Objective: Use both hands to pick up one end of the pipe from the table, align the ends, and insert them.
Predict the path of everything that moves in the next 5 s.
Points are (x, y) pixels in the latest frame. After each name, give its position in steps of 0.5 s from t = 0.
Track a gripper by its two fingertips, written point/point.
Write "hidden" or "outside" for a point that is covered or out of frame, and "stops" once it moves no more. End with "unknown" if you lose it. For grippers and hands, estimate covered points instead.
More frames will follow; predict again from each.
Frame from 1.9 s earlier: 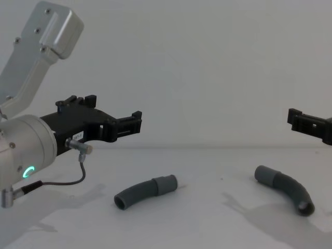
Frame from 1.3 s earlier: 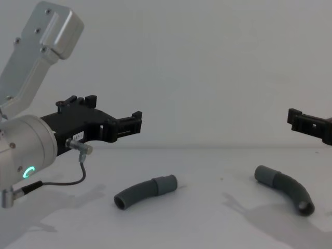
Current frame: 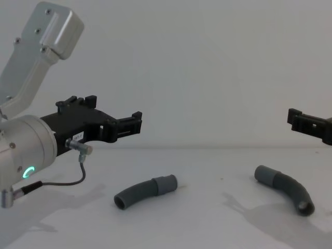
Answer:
robot's left gripper: (94, 99)/(138, 116) (104, 99)/(143, 118) (125, 110)/(156, 129) (134, 125)/(161, 142) (136, 137)/(161, 156) (140, 149)/(163, 169) (141, 156)/(164, 178) (145, 159)/(168, 181) (147, 162)/(170, 183) (148, 165)/(172, 186) (150, 168)/(174, 188)

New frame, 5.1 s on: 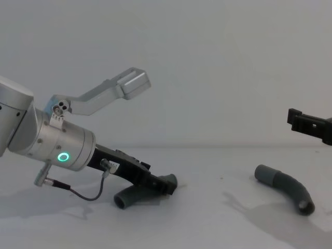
robot's left gripper: (150, 169)/(174, 188) (150, 171)/(175, 191) (153, 175)/(173, 190) (158, 179)/(167, 186) stops
robot's right gripper: (291, 115)/outside (291, 115)/outside (290, 115)/outside (291, 115)/outside (291, 115)/outside (285, 122)/(330, 113) (280, 142)/(321, 133) (281, 157)/(321, 152) (277, 176)/(316, 170) (270, 187)/(308, 180) (263, 190)/(301, 183)

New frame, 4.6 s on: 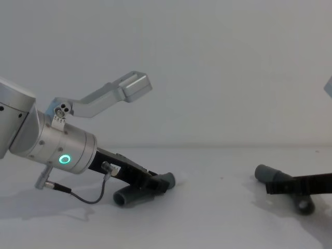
gray hose with socket end: (287, 186) (283, 186) (279, 187) stops
robot's right gripper: (268, 188)/(306, 181) (264, 190)/(299, 184) (270, 190)/(289, 186) (274, 189)/(285, 187) stops

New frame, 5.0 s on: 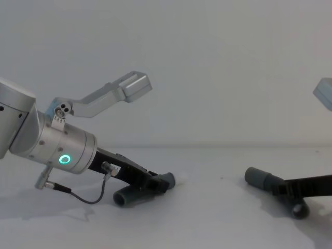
gray hose with white connector: (147, 189) (147, 189) (147, 189) (147, 189) (147, 189) (147, 189) (148, 188) (150, 182) (152, 169) (154, 160) (156, 154)
gray hose with socket end: (279, 189) (279, 189) (279, 189) (279, 189) (279, 189) (279, 189) (281, 187) (284, 172) (289, 145) (296, 134) (296, 137)
robot's left gripper: (158, 179)/(167, 186) (158, 179)/(167, 186) (158, 179)/(167, 186) (158, 179)/(167, 186) (158, 179)/(167, 186) (158, 179)/(167, 186) (158, 179)/(167, 186) (161, 175)/(169, 183) (163, 161)/(170, 170) (168, 153)/(172, 165) (171, 148)/(173, 160)
robot's right gripper: (274, 189)/(285, 187) (274, 189)/(285, 187) (274, 189)/(285, 187) (274, 189)/(285, 187) (274, 189)/(285, 187) (274, 189)/(285, 187) (275, 189)/(285, 187) (279, 175)/(290, 174) (284, 143)/(294, 141) (292, 134)/(301, 131) (293, 139)/(300, 134)

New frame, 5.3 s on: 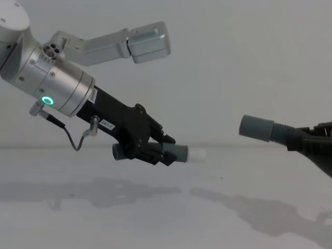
gray hose with white connector: (158, 151) (163, 147) (165, 144) (167, 142) (164, 139) (162, 136) (162, 135) (163, 133) (163, 132) (160, 134) (155, 136)
gray hose with socket end: (294, 141) (289, 149) (285, 152) (280, 155) (275, 157) (272, 155) (269, 153) (268, 152) (267, 152) (265, 151) (262, 151)
robot's left gripper: (174, 145)/(175, 159) (181, 140)/(180, 154) (182, 136)/(182, 150) (184, 135)/(184, 149) (182, 131)/(182, 146) (179, 128)/(179, 143) (180, 127)/(179, 141) (181, 125)/(181, 139) (182, 124)/(181, 139) (180, 127)/(179, 141) (172, 128)/(171, 142)
robot's right gripper: (288, 142)/(294, 136) (283, 152)/(288, 144) (279, 154)/(284, 146) (274, 157)/(279, 149) (268, 158)/(273, 151) (265, 157)/(270, 149) (262, 155)/(267, 148) (258, 154)/(264, 148) (257, 153)/(262, 147) (255, 151)/(261, 145) (252, 152)/(258, 146)

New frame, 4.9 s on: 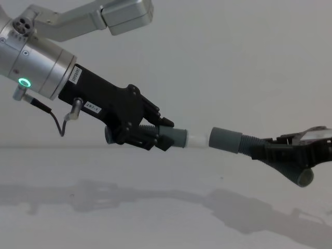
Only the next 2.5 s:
gray hose with white connector: (155, 136) (156, 136) (157, 135) (161, 135) (166, 135) (168, 135)
robot's left gripper: (173, 128)/(173, 143) (170, 128)/(170, 142) (174, 127)/(174, 141) (180, 127)/(180, 142) (185, 127)/(184, 141) (187, 127)/(186, 141)
robot's right gripper: (252, 151)/(259, 146) (250, 153)/(256, 148) (249, 152)/(255, 146) (247, 149)/(252, 143) (246, 147)/(252, 141) (250, 147)/(255, 142)

